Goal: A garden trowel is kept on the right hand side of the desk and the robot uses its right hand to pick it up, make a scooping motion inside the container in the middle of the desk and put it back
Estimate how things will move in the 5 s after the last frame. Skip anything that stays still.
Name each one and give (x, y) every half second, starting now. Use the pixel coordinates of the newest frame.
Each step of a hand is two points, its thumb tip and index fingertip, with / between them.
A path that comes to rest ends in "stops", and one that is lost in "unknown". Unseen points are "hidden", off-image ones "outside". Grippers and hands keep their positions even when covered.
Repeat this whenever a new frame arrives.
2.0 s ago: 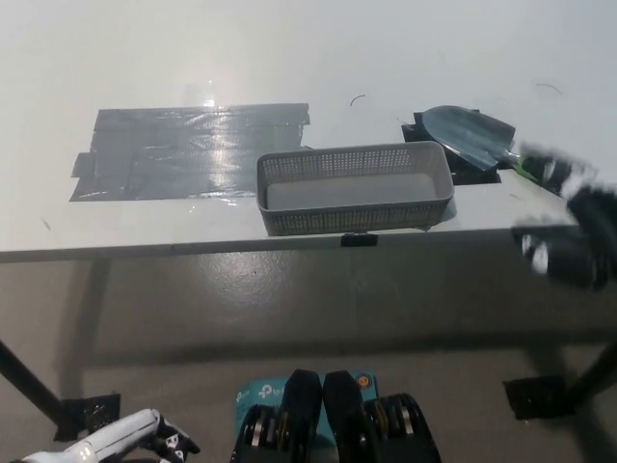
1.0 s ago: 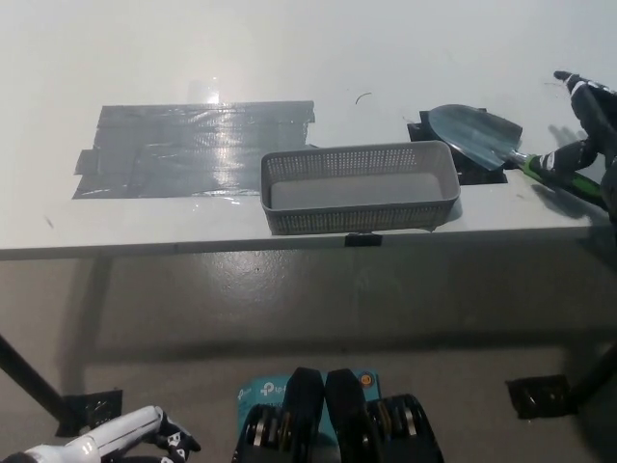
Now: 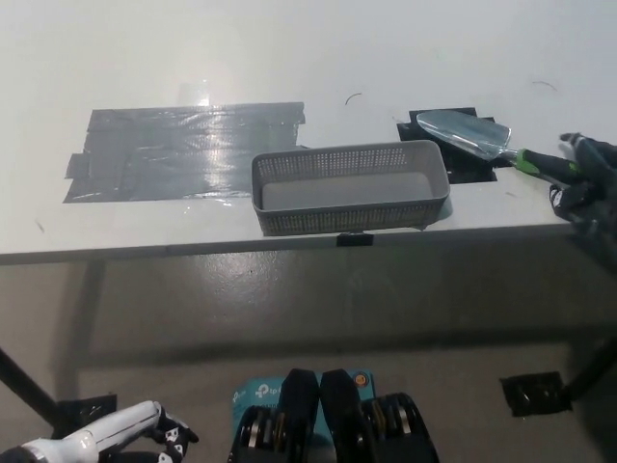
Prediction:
garden trowel with green and black handle: (505, 151) (515, 155) (514, 156) (517, 153) (522, 150) (527, 149) (543, 138) (559, 68) (510, 135) (529, 146) (484, 160)
right robot hand: (553, 187)/(561, 137) (539, 181)/(532, 131) (540, 182)/(540, 142) (543, 179)/(540, 145) (541, 177)/(536, 146) (539, 179)/(541, 145) (559, 171)/(552, 133) (588, 94)/(572, 60) (555, 155)/(524, 124) (576, 160)/(541, 133) (531, 166)/(505, 139)
left robot hand: (179, 447)/(199, 440) (179, 445)/(198, 439) (183, 434)/(202, 427) (185, 426)/(205, 419) (187, 422)/(206, 413) (188, 426)/(207, 420) (186, 433)/(205, 427) stops

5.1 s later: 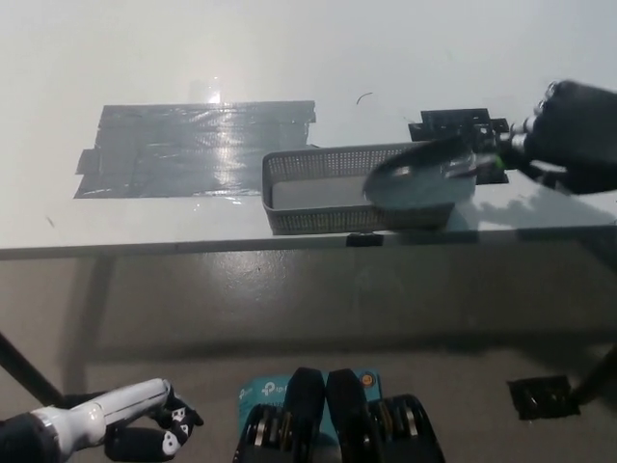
garden trowel with green and black handle: (474, 163) (499, 162) (499, 158) (490, 167) (420, 175) (375, 180) (401, 179) hidden (559, 44) (521, 141) (505, 150)
right robot hand: (521, 168)/(496, 141) (547, 166)/(512, 144) (543, 161)/(512, 140) (530, 173)/(503, 149) (460, 183)/(432, 160) (418, 196)/(388, 167) (447, 203)/(414, 166) outside (577, 75)/(571, 38) (539, 165)/(535, 134) (523, 184)/(521, 119)
left robot hand: (185, 428)/(203, 422) (190, 423)/(208, 420) (192, 423)/(210, 420) (196, 420)/(213, 415) (205, 422)/(221, 419) (212, 426)/(229, 424) (210, 434)/(227, 432) (206, 445)/(224, 442) (204, 456)/(221, 454) (203, 461)/(220, 459) (202, 461)/(218, 460)

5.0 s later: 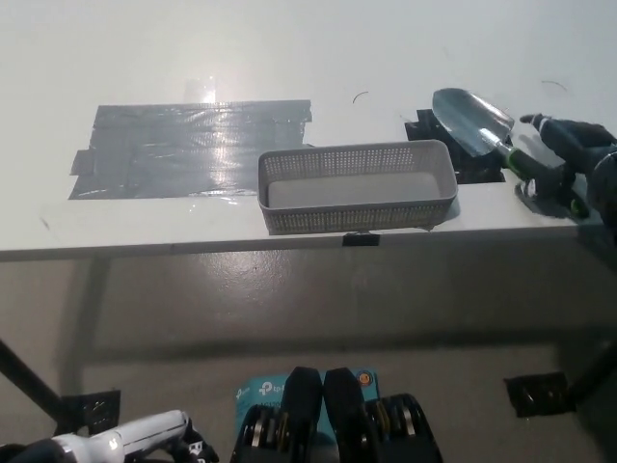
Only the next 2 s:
right robot hand: (523, 184)/(521, 119) (561, 179)/(561, 96) (550, 239)/(550, 160) (526, 361)/(522, 308) (523, 374)/(516, 324)

